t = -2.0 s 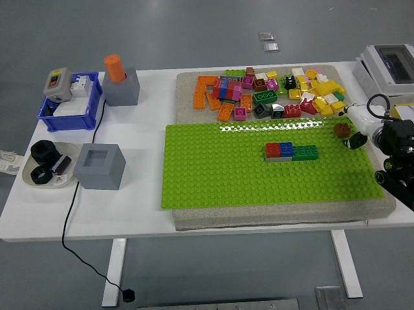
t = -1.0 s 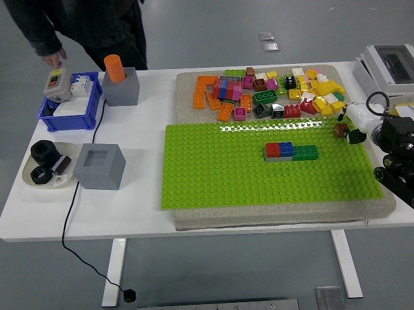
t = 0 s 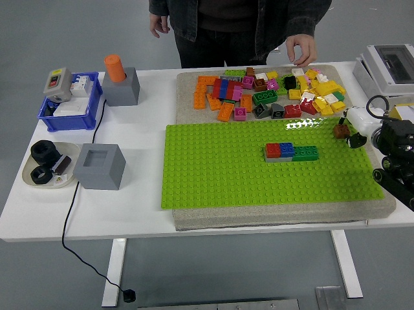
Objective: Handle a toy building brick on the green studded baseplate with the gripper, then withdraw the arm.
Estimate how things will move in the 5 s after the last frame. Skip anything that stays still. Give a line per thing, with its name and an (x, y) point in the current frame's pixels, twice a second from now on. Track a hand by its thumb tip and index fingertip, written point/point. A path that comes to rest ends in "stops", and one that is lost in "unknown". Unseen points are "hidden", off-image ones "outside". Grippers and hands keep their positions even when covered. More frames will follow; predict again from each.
brown toy brick: (342, 131) (342, 132) (342, 132) (347, 130) (359, 125) (321, 129) (314, 138) (316, 147) (314, 149) (310, 149) (310, 150)
black toy brick: (290, 82) (290, 82) (290, 82) (290, 82) (290, 82) (290, 82) (290, 82) (312, 88) (355, 106) (357, 140) (357, 140)
green studded baseplate: (267, 163) (267, 163) (267, 163) (268, 164) (270, 165) (276, 165) stops
white and black robot hand: (345, 138)/(340, 124) (346, 139)/(341, 125) (346, 139)/(340, 124) (350, 137)/(345, 122) (361, 132)/(357, 117) (324, 137)/(318, 121) (317, 146)/(311, 130) (320, 155)/(313, 139) (318, 157)/(310, 141) (314, 157)/(307, 141) (312, 158)/(305, 142)
human hand on the left: (166, 31)/(158, 37) (173, 43)/(167, 51) (176, 90)/(171, 101) (172, 131)/(163, 140) (175, 135)/(166, 142) (181, 137)/(172, 142) (175, 107)/(169, 116) (173, 46)/(169, 53) (171, 23)/(168, 27) (171, 8)/(168, 12) (137, 3)/(133, 7)
human hand on the right: (292, 60)/(295, 64) (299, 58)/(301, 61) (316, 38)/(319, 40) (308, 23)/(310, 24) (289, 23)/(289, 26) (284, 23)/(284, 26) (299, 27)/(301, 30) (307, 73)/(317, 79) (351, 94)/(363, 105) (359, 103)/(375, 107) (241, 32)/(246, 37)

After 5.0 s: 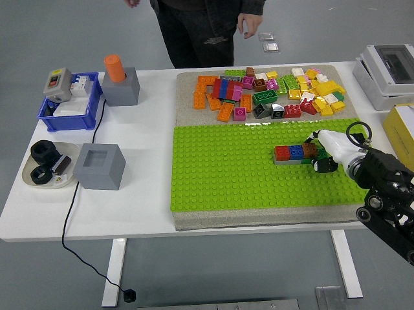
white and black robot hand: (312, 158)/(305, 142) (312, 158)/(306, 143) (312, 158)/(307, 143) (310, 162)/(305, 140) (299, 158)/(299, 127) (297, 163)/(306, 137) (299, 161)/(309, 145) (298, 165)/(309, 149) (299, 163)/(309, 149) stops
human hand on the right: (241, 32)/(246, 37) (129, 57)/(133, 57) outside outside outside outside outside outside outside outside outside

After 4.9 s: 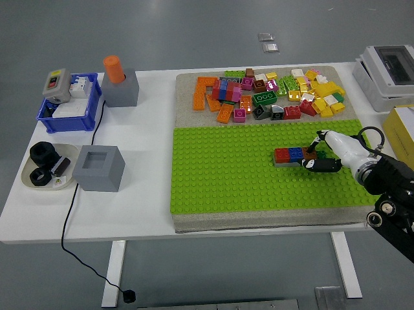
white and black robot hand: (298, 161)/(308, 151) (298, 161)/(308, 152) (296, 160)/(307, 150) (298, 157)/(306, 144) (299, 156)/(308, 144) (299, 158)/(308, 145) (297, 161)/(307, 146) (296, 162)/(307, 149) (296, 165)/(306, 150) (297, 159)/(307, 144) (301, 150)/(311, 135)

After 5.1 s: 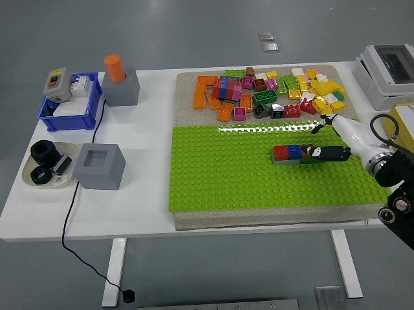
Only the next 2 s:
white and black robot hand: (302, 149)/(312, 132) (336, 138)/(342, 108) (361, 128)/(357, 107) (345, 125)/(339, 108) (311, 129)/(306, 113)

